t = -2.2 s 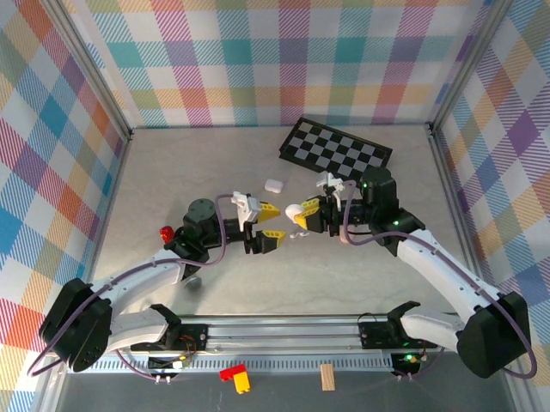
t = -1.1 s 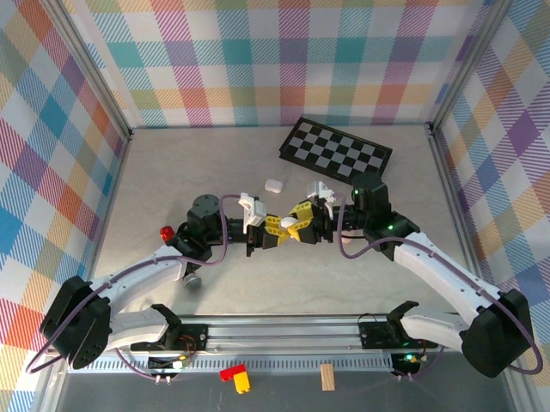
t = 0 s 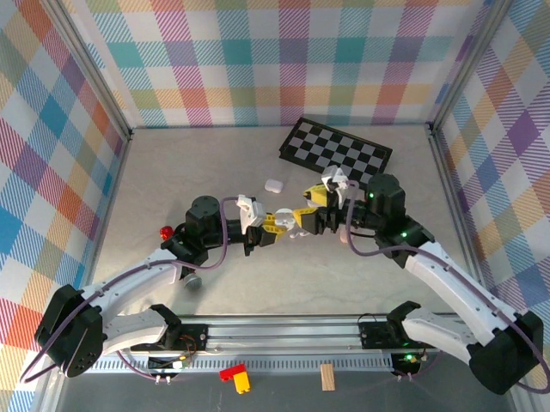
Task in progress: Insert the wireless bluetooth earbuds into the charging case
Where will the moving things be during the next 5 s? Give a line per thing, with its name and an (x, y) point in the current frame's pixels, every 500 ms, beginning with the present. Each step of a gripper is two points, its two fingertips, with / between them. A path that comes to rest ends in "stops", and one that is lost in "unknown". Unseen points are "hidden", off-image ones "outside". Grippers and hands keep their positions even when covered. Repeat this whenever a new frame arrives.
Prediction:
round white charging case: (284, 219) (279, 219) (273, 219) (269, 218) (264, 215) (260, 214) (258, 217) (256, 220) (258, 218) (261, 214) (270, 202)
robot's left gripper: (284, 226)/(285, 229) (281, 220)/(282, 224) (275, 226)/(276, 230) (270, 224)/(271, 228) (267, 223)/(269, 227) (257, 223)/(259, 227) (257, 223)/(259, 226) (257, 225)/(259, 228) (258, 225)/(260, 229) (260, 221)/(262, 224) (270, 206)/(272, 209)
robot's right gripper: (294, 212)/(303, 195) (317, 198)/(333, 195) (301, 219)/(318, 215) (292, 231)/(308, 227) (293, 238)/(306, 235) (293, 232)/(303, 228) (298, 237)/(305, 233) (298, 237)/(304, 234) (300, 235)/(303, 233) (294, 212)/(299, 211) (292, 193)/(295, 191)

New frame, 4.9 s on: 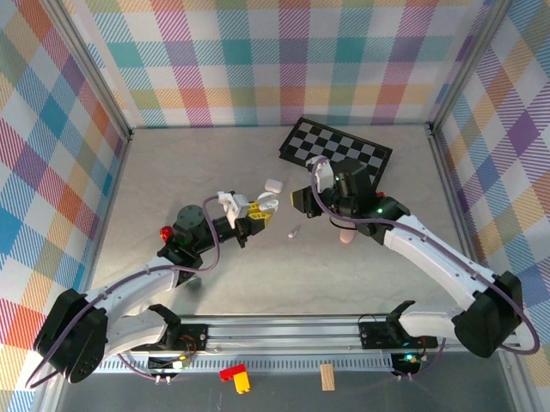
round white charging case: (268, 203) (276, 198) (280, 196) (280, 196) (280, 194) (280, 191) (281, 190) (280, 189) (264, 192) (242, 197) (240, 200)
white wireless earbud: hidden hidden hidden hidden hidden hidden hidden (279, 192) (262, 195) (240, 201) (238, 203)
robot's left gripper: (268, 209)/(270, 212) (276, 205)/(278, 208) (281, 202)/(283, 205) (283, 205)/(285, 208) (284, 201)/(285, 204) (284, 198)/(285, 201) (284, 197)/(286, 200) (284, 196)/(286, 199) (263, 197)/(265, 200) (242, 202)/(245, 205) (243, 206)/(245, 209)
robot's right gripper: (292, 195)/(296, 194) (287, 190)/(290, 189) (284, 193)/(287, 191) (283, 190)/(286, 188) (282, 187)/(285, 186) (284, 188)/(287, 186) (286, 186)/(290, 184) (286, 189)/(299, 184) (301, 192)/(320, 188) (281, 215)/(299, 214) (274, 223)/(291, 223)

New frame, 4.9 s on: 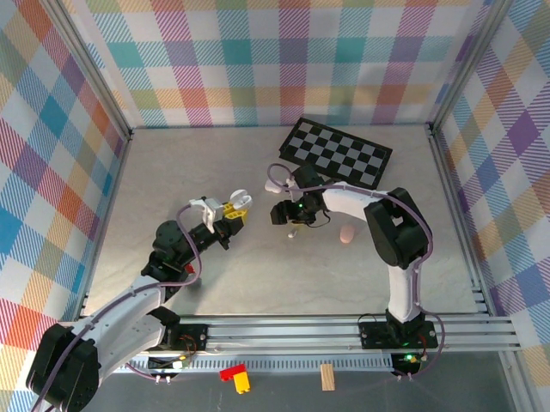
round white charging case: (241, 201) (236, 195) (198, 184) (195, 185) (198, 186) (207, 189) (241, 188) (277, 188) (289, 189) stops
white wireless earbud: (239, 204) (235, 199) (195, 188) (192, 189) (195, 190) (204, 193) (239, 193) (275, 192) hidden hidden hidden
robot's left gripper: (242, 206)/(245, 209) (238, 201)/(241, 203) (201, 189)/(205, 190) (199, 191)/(202, 192) (203, 194)/(206, 194) (204, 193)/(208, 194) (242, 197)/(245, 198) (281, 197)/(284, 199) (291, 195)/(294, 198) stops
robot's right gripper: (274, 223)/(291, 222) (280, 238)/(296, 238) (280, 234)/(296, 228) (286, 237)/(294, 232) (287, 238)/(293, 234) (290, 236)/(295, 234) (300, 205)/(305, 205) (305, 189)/(309, 189) (296, 187)/(300, 188) stops

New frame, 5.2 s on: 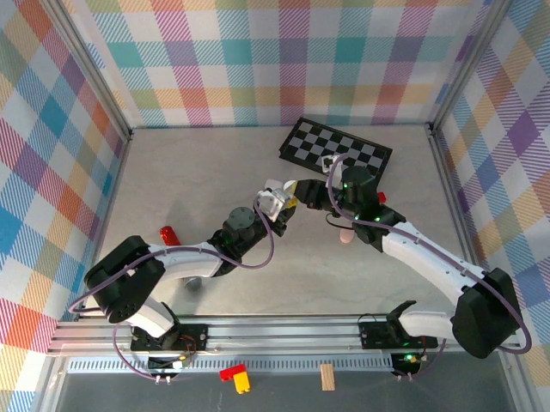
round white charging case: (290, 190) (290, 190) (291, 191) (291, 192) (292, 192) (293, 192) (294, 192) (297, 199) (299, 205) (300, 208) (299, 214)
robot's left gripper: (292, 196)/(295, 199) (292, 198)/(295, 200) (291, 198)/(294, 200) (292, 199)/(295, 202) (292, 199)/(295, 202) (293, 200)/(296, 202) (295, 200)/(298, 202) (295, 200)/(298, 203) (302, 211)/(304, 214) (302, 211)/(304, 214) (296, 209)/(298, 213)
robot's right gripper: (293, 186)/(296, 187) (294, 189)/(298, 189) (294, 191)/(304, 192) (296, 195)/(298, 196) (293, 197)/(297, 198) (291, 198)/(298, 199) (299, 196)/(300, 196) (295, 195)/(300, 195) (299, 183)/(317, 181) (299, 196)/(319, 192) (309, 207)/(328, 199)

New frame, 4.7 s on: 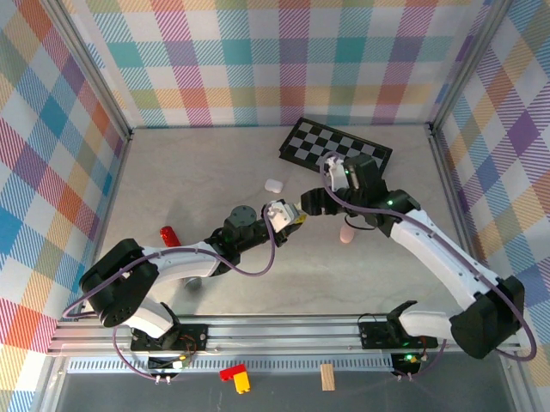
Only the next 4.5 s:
round white charging case: (300, 209) (298, 218) (299, 233) (299, 232) (303, 225) (304, 231) (304, 237) (304, 241) stops
robot's left gripper: (301, 210)/(303, 214) (295, 220)/(296, 223) (296, 236)/(297, 240) (296, 226)/(297, 243) (276, 214)/(287, 245) (272, 225)/(281, 254) (253, 211)/(269, 237) (183, 204)/(214, 208) (173, 209)/(202, 206) (169, 207)/(198, 203)
robot's right gripper: (302, 201)/(322, 196) (309, 223)/(323, 204) (304, 243)/(305, 227) (301, 237)/(302, 232) (303, 228)/(306, 226) (302, 241)/(307, 242) (307, 225)/(328, 224) (350, 201)/(380, 198) (364, 203)/(392, 203) (362, 199)/(390, 198)

